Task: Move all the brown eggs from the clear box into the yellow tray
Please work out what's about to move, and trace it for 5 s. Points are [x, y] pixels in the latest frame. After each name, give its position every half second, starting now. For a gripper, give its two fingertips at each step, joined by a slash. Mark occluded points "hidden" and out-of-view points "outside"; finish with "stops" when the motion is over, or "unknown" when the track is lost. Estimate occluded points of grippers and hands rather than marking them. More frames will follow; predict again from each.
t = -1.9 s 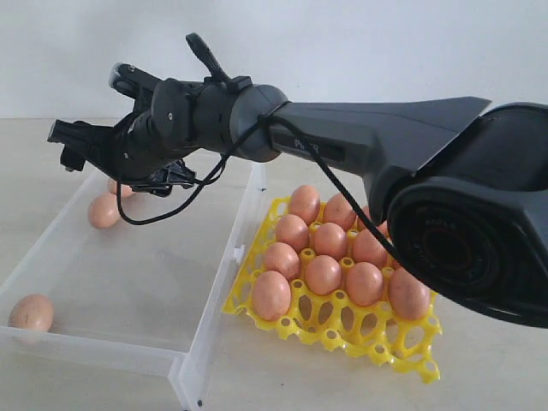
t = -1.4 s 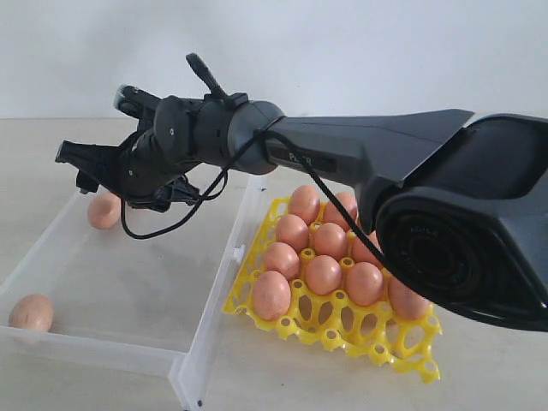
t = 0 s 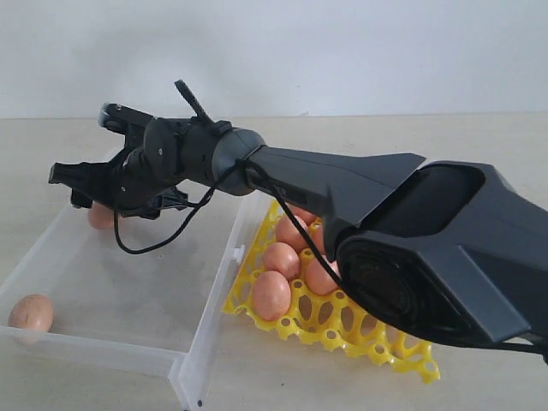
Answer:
brown egg: [104, 211] [104, 211] [104, 211] [104, 211] [104, 207] [106, 172] [195, 144] [291, 209] [322, 264] [319, 286] [316, 296]
robot's right gripper: [78, 200]/[127, 209] [82, 206]/[129, 215] [90, 207]/[126, 214] [90, 206]/[125, 212] [90, 204]/[125, 207] [76, 165]/[115, 163] [169, 146]/[209, 141] [283, 221]/[323, 211] [303, 302]/[343, 285] [299, 312]/[338, 294] [293, 310]/[332, 294]

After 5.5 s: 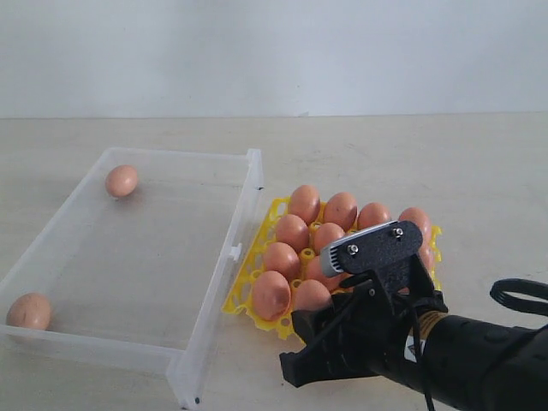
robot's right gripper: [294, 322]/[333, 305] [292, 323]/[334, 305] [272, 257]/[320, 244] [34, 193]/[99, 192] [15, 285]/[75, 283] [1, 276]/[64, 275] outside/[75, 292] outside/[76, 296] outside/[63, 312] outside/[58, 310] outside/[52, 304]

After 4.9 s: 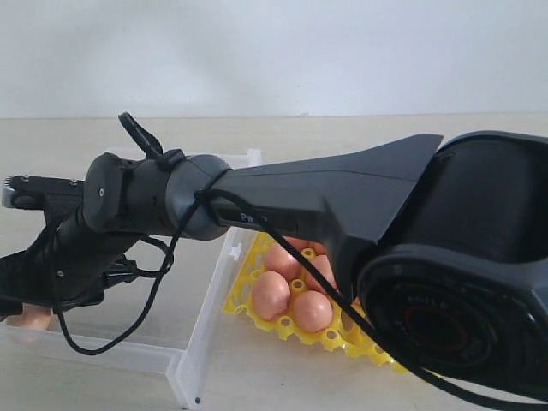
brown egg: [29, 313] [29, 313] [29, 313] [29, 314] [15, 325] [14, 325] [3, 266] [103, 182] [251, 205] [333, 264] [351, 289]
brown egg: hidden hidden [124, 181] [125, 181] [113, 186] [112, 186] hidden hidden [112, 186] stops
clear plastic box: [130, 257] [130, 257] [130, 257] [130, 257] [117, 266] stops
robot's right gripper: outside/[52, 304] outside/[57, 299] outside/[61, 303] outside/[59, 308] outside/[42, 317] outside/[35, 323] outside/[21, 254] [76, 200]/[127, 184] [245, 245]/[289, 228] [320, 270]/[365, 257] [325, 299]/[370, 284]

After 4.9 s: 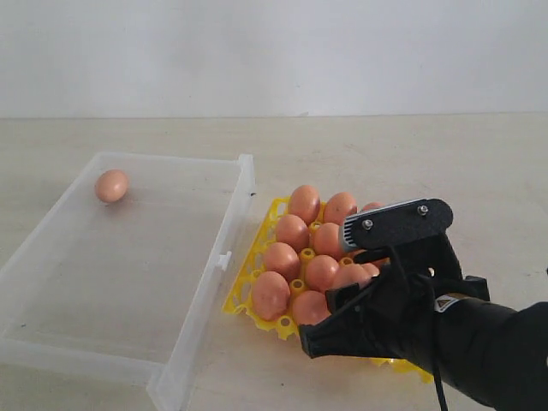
brown egg: [352, 289] [345, 292] [350, 306] [350, 307] [352, 312] [356, 315] stops
robot's right gripper: [329, 298]/[373, 285] [321, 304]/[364, 287] [327, 318]/[368, 297] [328, 319]/[369, 297] [330, 322]/[372, 303] [332, 316]/[385, 297] [328, 284]/[384, 268] [288, 237]/[347, 220] [43, 167]/[103, 160] [63, 131]/[123, 165] [100, 135]/[152, 168]

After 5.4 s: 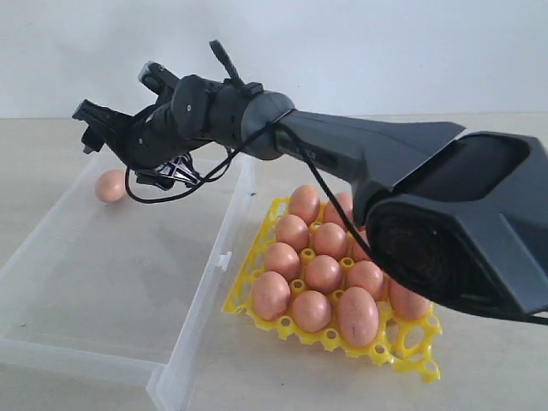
clear plastic box: [117, 266] [117, 266] [117, 266] [117, 266] [117, 266] [117, 266] [110, 257] [110, 257] [110, 257] [103, 259] [92, 263]
robot's right gripper: [92, 148]/[141, 176] [89, 163]/[139, 187] [93, 164]/[142, 186] [95, 170]/[142, 192] [93, 180]/[142, 198] [88, 177]/[135, 196] [107, 182]/[120, 186] [122, 165]/[122, 165] [115, 208]/[116, 208] [60, 269]/[60, 269] [29, 307]/[29, 307]

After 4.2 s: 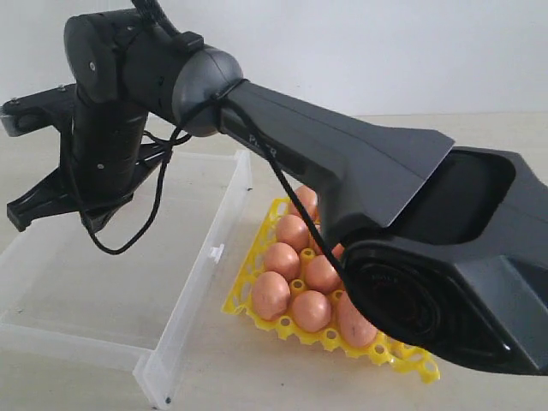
clear plastic box: [110, 257] [99, 261] [87, 265] [81, 269] [80, 271] [80, 271] [80, 271] [80, 271] [77, 276] [72, 290] [68, 299]
robot's right gripper: [93, 224]/[93, 224] [40, 296]/[40, 296] [16, 336]/[16, 336] outside [2, 353]/[3, 352] [44, 286]/[44, 286] [97, 318]/[97, 318] [84, 333]/[84, 333] [87, 381]/[88, 381] [60, 393]/[60, 393] [45, 408]/[45, 408]

